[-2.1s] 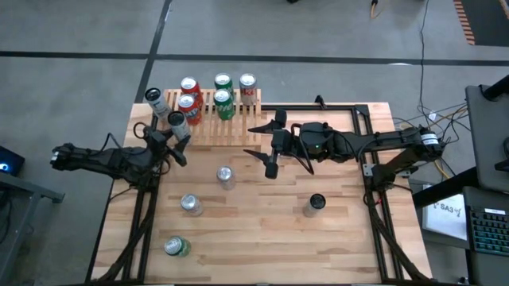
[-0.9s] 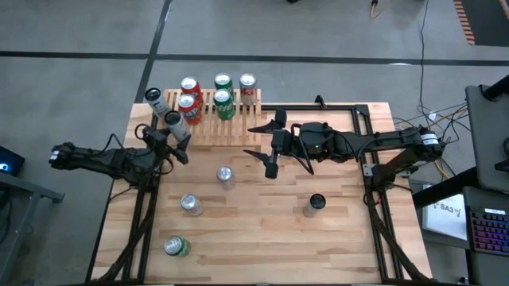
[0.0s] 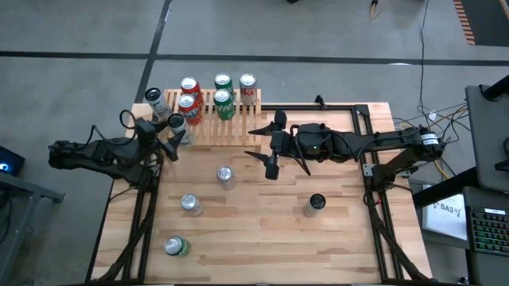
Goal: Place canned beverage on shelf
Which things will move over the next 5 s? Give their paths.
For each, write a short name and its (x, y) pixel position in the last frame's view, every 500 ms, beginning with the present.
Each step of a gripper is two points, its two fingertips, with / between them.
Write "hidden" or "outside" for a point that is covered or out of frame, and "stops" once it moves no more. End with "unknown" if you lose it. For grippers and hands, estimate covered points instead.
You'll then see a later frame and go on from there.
robot's left gripper: (173, 119)/(185, 130) (174, 118)/(185, 128) (176, 118)/(188, 128) (173, 117)/(186, 127) (174, 118)/(187, 130) (170, 113)/(183, 126) (181, 122)/(188, 132) (185, 127)/(187, 129) (182, 124)/(184, 126) (180, 121)/(182, 123) (178, 119)/(179, 121)

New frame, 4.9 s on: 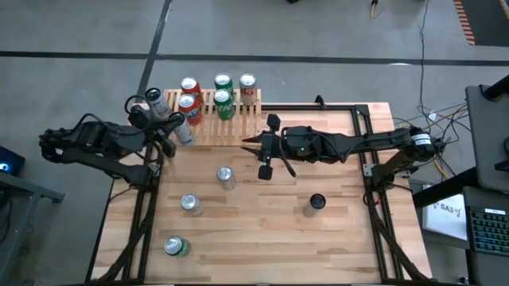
robot's left gripper: (178, 120)/(179, 121) (190, 136)/(190, 136) (180, 149)/(180, 149) (180, 143)/(180, 143) (180, 143)/(180, 143) (180, 139)/(180, 139) (180, 139)/(180, 139) (178, 137)/(178, 137) (177, 141)/(177, 141) (186, 137)/(186, 137) (176, 123)/(176, 123)
robot's right gripper: (241, 146)/(242, 142) (226, 137)/(227, 135) (206, 128)/(206, 127) (195, 120)/(196, 119) (192, 119)/(192, 117) (192, 119)/(193, 118) (191, 123)/(191, 122) (191, 126)/(191, 125) (193, 129)/(193, 128) (220, 122)/(220, 121) (247, 119)/(247, 118)

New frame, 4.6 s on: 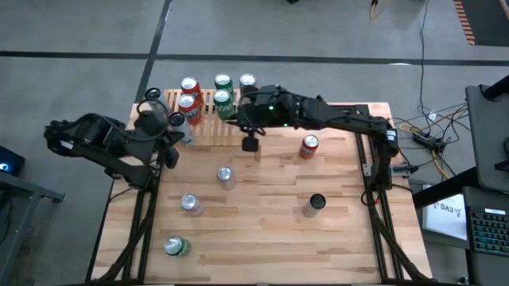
robot's left gripper: (184, 134)/(184, 134) (178, 125)/(178, 125) (180, 120)/(180, 120) (179, 122)/(179, 122) (176, 121)/(176, 121) (177, 122)/(177, 122) (174, 121)/(174, 121) (175, 125)/(175, 125) (173, 120)/(173, 120) (177, 137)/(177, 137) (184, 137)/(184, 137)
robot's right gripper: (226, 122)/(226, 121) (251, 118)/(251, 117) (259, 123)/(259, 121) stops

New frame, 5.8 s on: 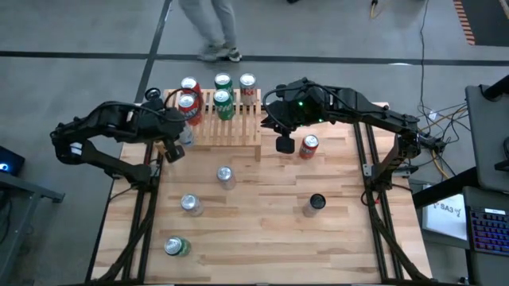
robot's left gripper: (182, 130)/(182, 130) (181, 127)/(181, 127) (179, 130)/(179, 130) (189, 121)/(189, 121) (182, 116)/(182, 116) (182, 120)/(182, 120) (174, 120)/(174, 120) (171, 120)/(171, 120) (171, 118)/(171, 118) (188, 126)/(188, 126) (186, 125)/(186, 125)

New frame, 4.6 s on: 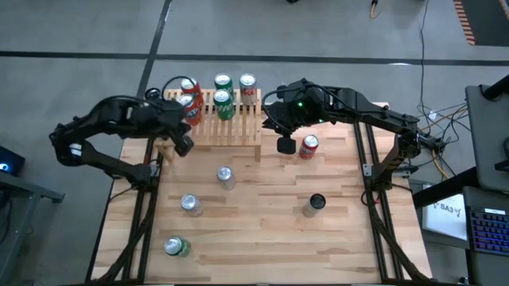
robot's left gripper: (190, 127)/(190, 127) (186, 125)/(186, 125) (185, 124)/(185, 124) (183, 124)/(183, 124) (178, 125)/(178, 125) (175, 127)/(175, 127) (173, 127)/(173, 127) (174, 127)/(174, 127) (174, 129)/(174, 129) (185, 126)/(185, 126) (190, 143)/(190, 143)
robot's right gripper: (263, 127)/(263, 126) (265, 129)/(265, 127) (265, 129)/(265, 128) (265, 129)/(265, 128) (265, 129)/(265, 128) (265, 129)/(265, 128) (263, 127)/(263, 126) (262, 127)/(262, 126) (260, 129)/(260, 128) (247, 133)/(247, 132) (228, 135)/(228, 134)

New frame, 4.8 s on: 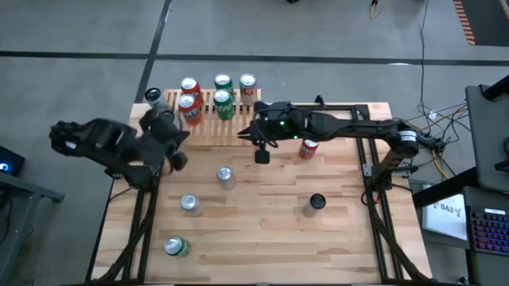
robot's left gripper: (189, 132)/(189, 132) (188, 160)/(188, 160) (188, 155)/(188, 155) (187, 148)/(187, 148) (184, 141)/(184, 141) (183, 139)/(183, 139) (180, 137)/(180, 137) (179, 138)/(179, 138) (185, 136)/(185, 136) (183, 129)/(183, 129) (182, 129)/(182, 129)
robot's right gripper: (238, 136)/(238, 135) (219, 134)/(219, 133) (220, 132)/(220, 131) stops

